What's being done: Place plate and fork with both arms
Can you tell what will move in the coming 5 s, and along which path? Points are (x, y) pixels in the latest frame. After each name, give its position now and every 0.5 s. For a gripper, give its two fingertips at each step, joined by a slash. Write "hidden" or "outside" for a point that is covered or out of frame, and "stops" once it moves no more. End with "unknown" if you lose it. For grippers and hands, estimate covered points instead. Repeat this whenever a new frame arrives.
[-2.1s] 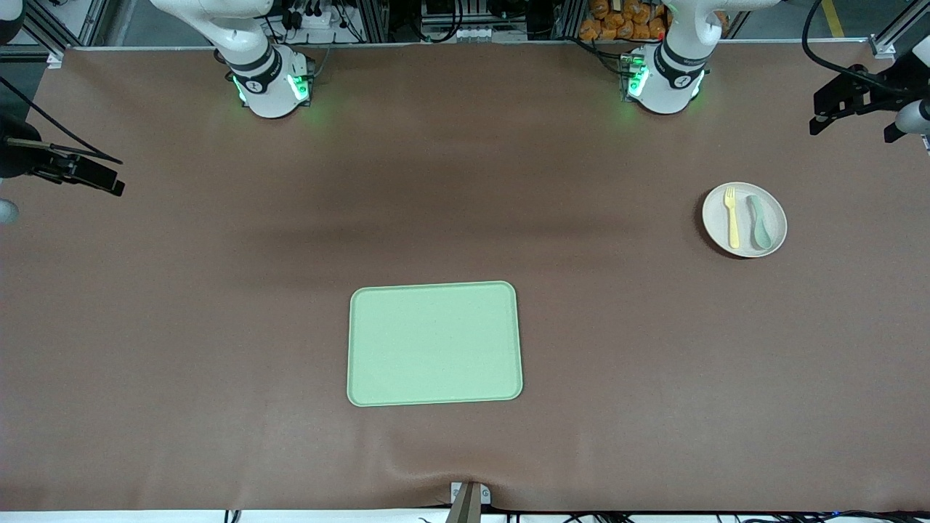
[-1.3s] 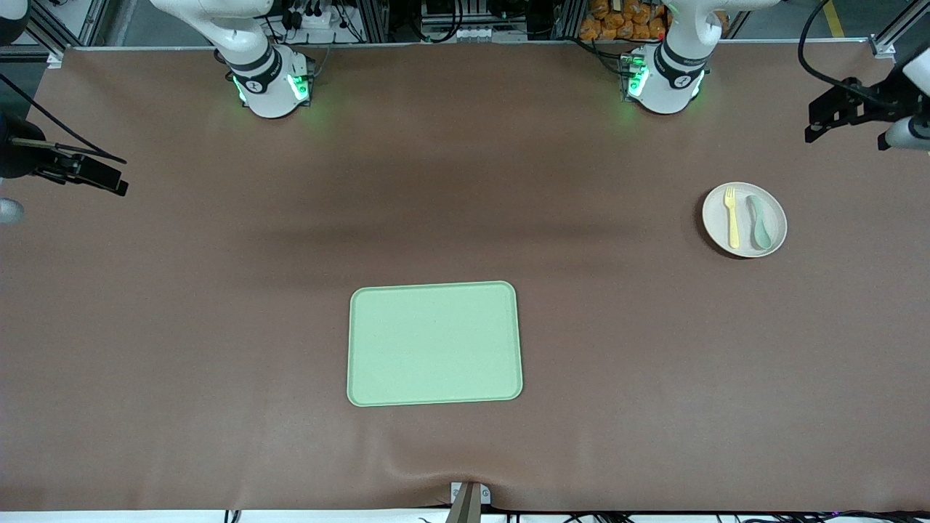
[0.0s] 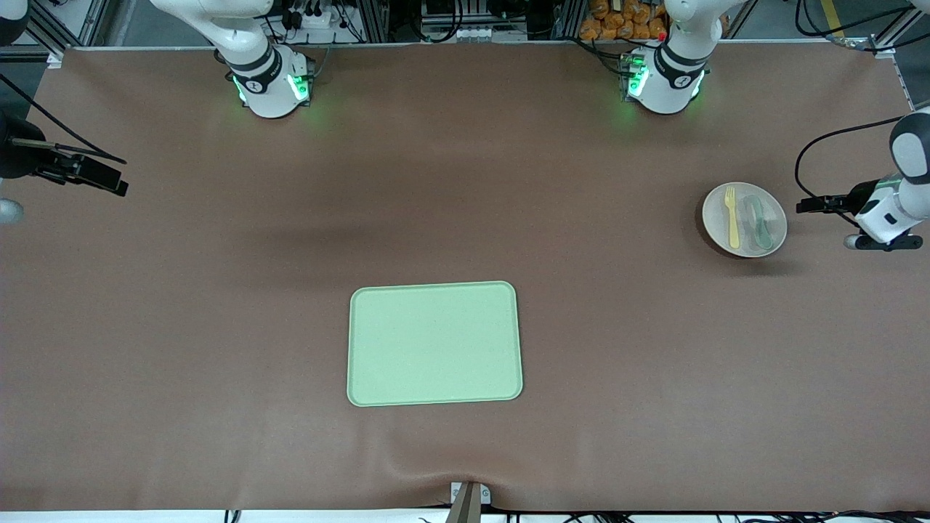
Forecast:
beige round plate: (744, 219) (744, 219) (744, 219) (744, 219) (744, 224) (746, 235) (746, 248) (730, 278) (647, 302) (564, 326) (480, 350)
yellow fork: (732, 216) (732, 216) (732, 216) (732, 216) (732, 221) (732, 233) (730, 246) (711, 276) (630, 302) (549, 327) (467, 352)
grey-green spoon: (759, 222) (759, 222) (759, 222) (759, 222) (760, 227) (764, 238) (767, 251) (750, 278) (668, 300) (585, 321) (502, 343)
robot's left gripper: (800, 209)/(838, 208) (779, 220)/(814, 221) (776, 219)/(809, 221) (771, 220)/(802, 223) (775, 223)/(785, 224) (779, 233)/(782, 233) (791, 247)/(793, 247) (771, 271)/(773, 271) (681, 303)/(683, 303) (577, 333)/(579, 332) (518, 332)/(520, 331)
robot's right gripper: (69, 180)/(124, 190) (69, 180)/(124, 190) (69, 180)/(124, 190) (69, 180)/(124, 190) (69, 180)/(124, 190) (69, 180)/(124, 190) (64, 187)/(121, 192) (67, 194)/(123, 199) (71, 201)/(126, 206) stops

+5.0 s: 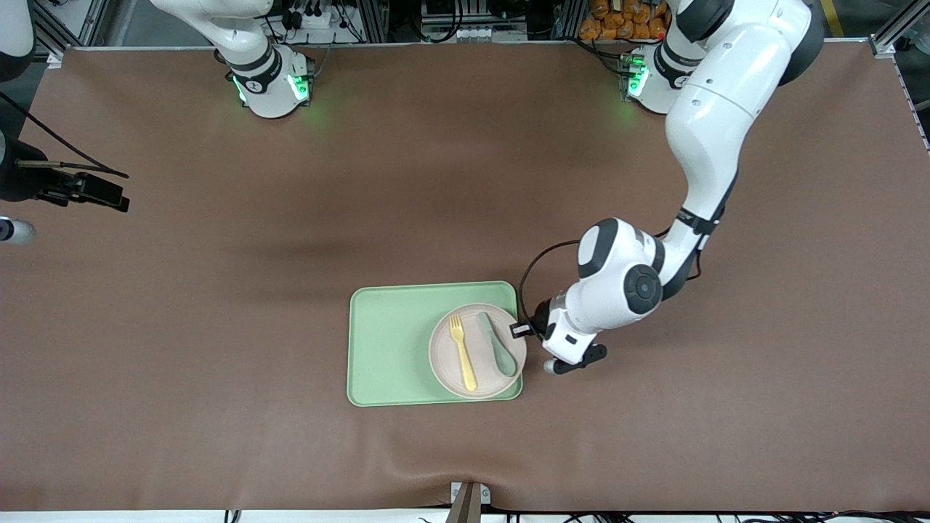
beige round plate: (477, 352) (462, 348) (453, 346) stops
yellow fork: (464, 353) (449, 348) (441, 348) (443, 353) stops
grey-green spoon: (498, 344) (482, 341) (469, 336) (463, 332) stops
robot's left gripper: (516, 332)/(518, 331) (493, 329)/(495, 328) (482, 331)/(499, 326) (530, 349)/(566, 336) (666, 306)/(715, 293) (774, 214)/(836, 211) (826, 148)/(895, 150) (816, 152)/(883, 155) (816, 155)/(883, 158) stops
robot's right gripper: (70, 201)/(126, 206) (73, 203)/(128, 207) (95, 207)/(147, 215) (166, 237)/(211, 245) (261, 275)/(308, 279) (356, 318)/(403, 309) (372, 365)/(412, 344) (411, 370)/(440, 350) (423, 368)/(448, 350) (432, 367)/(455, 349) (443, 363)/(448, 359)

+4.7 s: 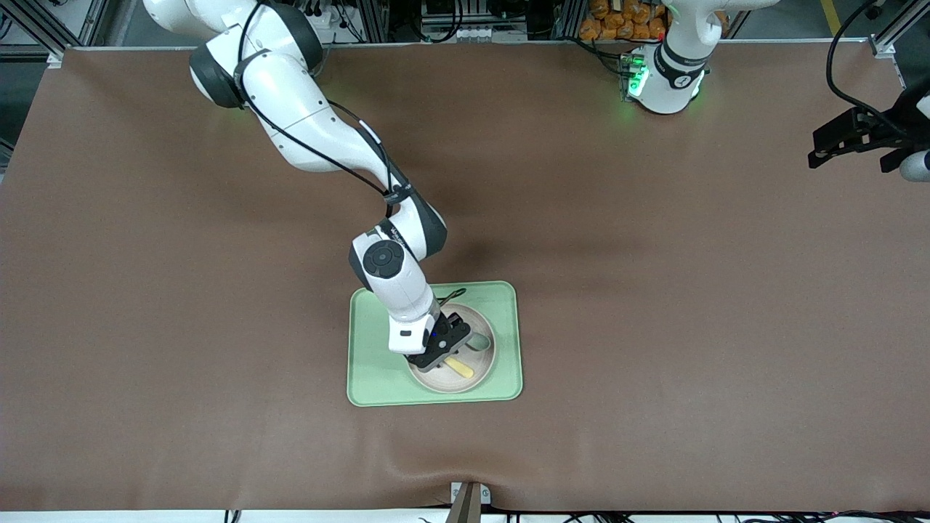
yellow fork: (443, 354) (443, 358) (429, 364) (394, 372) (380, 371) (376, 365) stops
robot's left gripper: (813, 162)/(879, 165) (846, 154)/(914, 153) (848, 157)/(917, 156) (850, 158)/(918, 157) (856, 160)/(926, 158) (855, 161)/(925, 159) stops
robot's right gripper: (437, 365)/(455, 352) (443, 364)/(448, 359) (443, 365)/(449, 360) (397, 376)/(404, 372) (377, 365)/(384, 364) (362, 363)/(375, 362) (320, 357)/(362, 357) (240, 319)/(285, 325) (125, 267)/(173, 273) (76, 207)/(126, 212) (82, 189)/(136, 195)

